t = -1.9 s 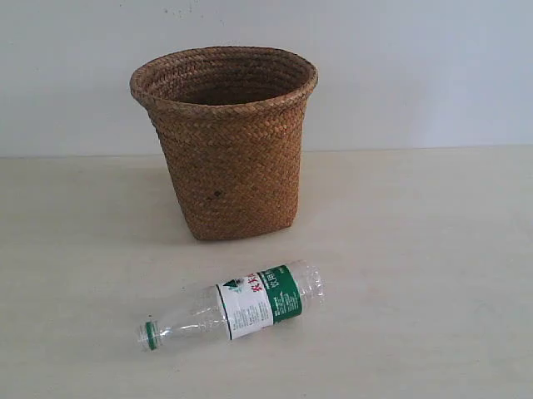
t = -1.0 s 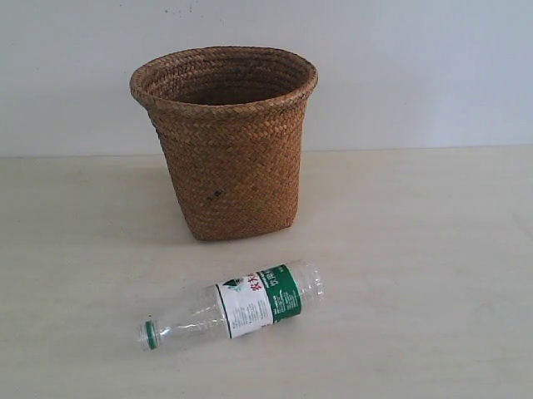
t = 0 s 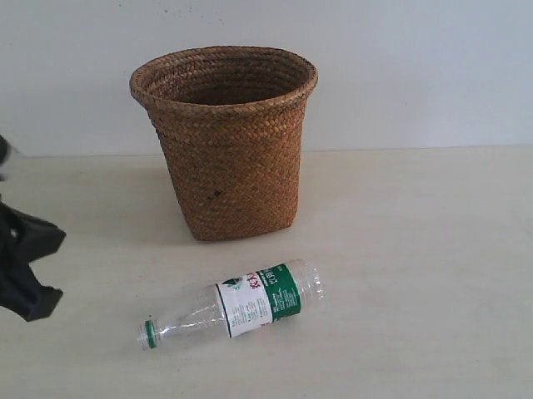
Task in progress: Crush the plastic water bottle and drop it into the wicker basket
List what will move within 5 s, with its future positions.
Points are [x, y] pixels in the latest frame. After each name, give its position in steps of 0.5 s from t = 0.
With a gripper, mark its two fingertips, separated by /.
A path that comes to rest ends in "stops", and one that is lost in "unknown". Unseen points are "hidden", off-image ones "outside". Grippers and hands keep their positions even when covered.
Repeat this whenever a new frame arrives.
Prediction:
robot's left gripper: [50, 235]/[53, 237] [116, 291]/[117, 303] [138, 299]/[145, 344] [147, 307]/[155, 350] [153, 315]/[158, 343] stops
robot's right gripper: outside outside outside outside outside outside outside outside outside [421, 114]/[421, 114] [293, 240]/[294, 240]

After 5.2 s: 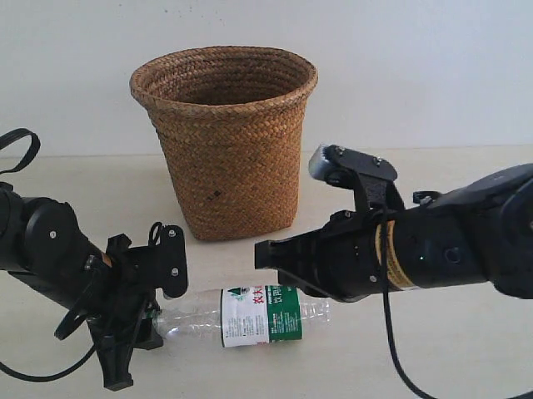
clear plastic water bottle: [242, 316] [242, 316] [242, 316] [242, 316] [241, 320] [240, 324] [240, 329] [242, 325] [241, 327] [240, 330] [239, 333]
robot's right gripper: [280, 269]/[280, 269] [285, 276]/[285, 276] [285, 313]/[285, 313] [271, 267]/[271, 267] [276, 299]/[276, 299] [270, 318]/[270, 318] [268, 332]/[268, 332] [254, 291]/[254, 291] [239, 290]/[239, 290] [239, 318]/[239, 318] [240, 332]/[240, 332]

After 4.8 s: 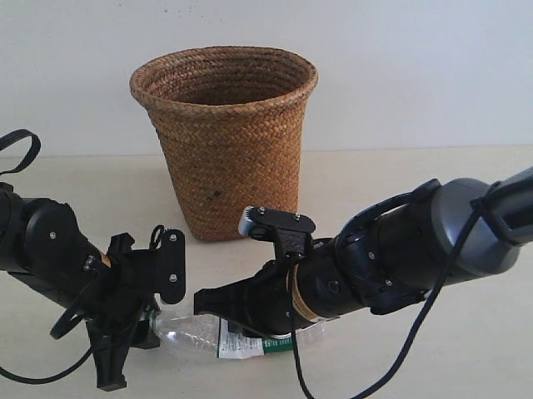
clear plastic water bottle: [239, 333] [239, 333] [239, 333] [242, 326] [242, 323] [242, 323] [242, 318] [242, 316] [243, 315] [248, 277] [255, 231]
robot's left gripper: [156, 314]/[155, 343] [156, 314]/[155, 343] [156, 314]/[155, 343] [156, 314]/[155, 344] [156, 315]/[155, 345] [156, 315]/[155, 345] [157, 311]/[157, 340] [158, 308]/[158, 337] [158, 308]/[158, 337] [157, 309]/[157, 339] [147, 224]/[151, 257]
robot's right gripper: [240, 329]/[240, 329] [239, 334]/[239, 334] [238, 337]/[238, 337] [246, 300]/[246, 300] [385, 159]/[385, 159] [525, 149]/[525, 149] outside outside stops

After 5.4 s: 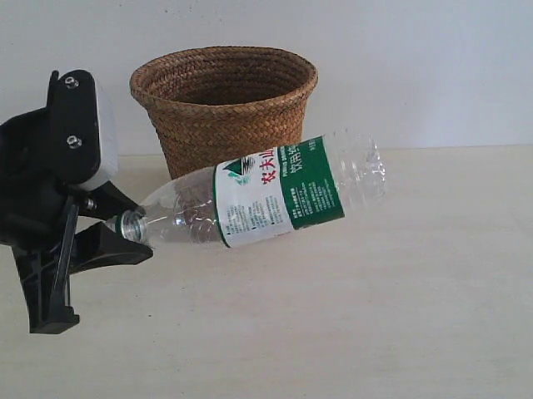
clear plastic water bottle: [260, 194] [257, 130] [303, 149] [380, 214] [387, 184] [387, 184] [387, 183] [387, 183] [382, 201] [356, 231] [282, 187]
robot's left gripper: [137, 216]/[142, 253] [122, 320]/[115, 361] [147, 199]/[149, 234] [234, 263]/[216, 319] [238, 258]/[220, 315] [238, 258]/[220, 315] [238, 258]/[220, 315] [238, 258]/[220, 315] [238, 258]/[220, 315] [144, 325]/[133, 370] [106, 352]/[100, 389]

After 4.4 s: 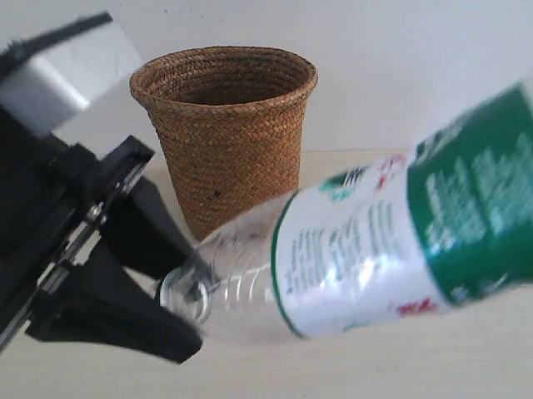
clear plastic water bottle: [371, 239] [297, 196] [223, 152] hidden hidden hidden hidden hidden hidden hidden hidden
robot's left gripper: [206, 295]/[188, 350] [119, 339]/[115, 376] [114, 150]/[120, 181] [121, 329]/[118, 361] outside [34, 46]/[90, 119] [106, 158]/[121, 172] [106, 218]/[110, 222] [78, 207]/[125, 259] [77, 210]/[121, 258] [96, 231]/[98, 234]

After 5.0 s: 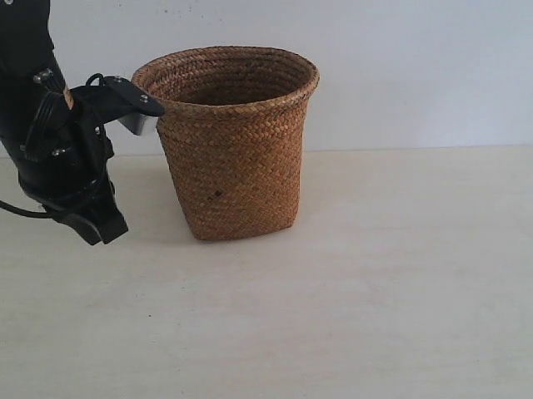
robot's left gripper: [96, 231]/[98, 234] [106, 276]/[107, 279] [165, 275]/[168, 277] [168, 195]/[171, 197] outside outside outside outside stops

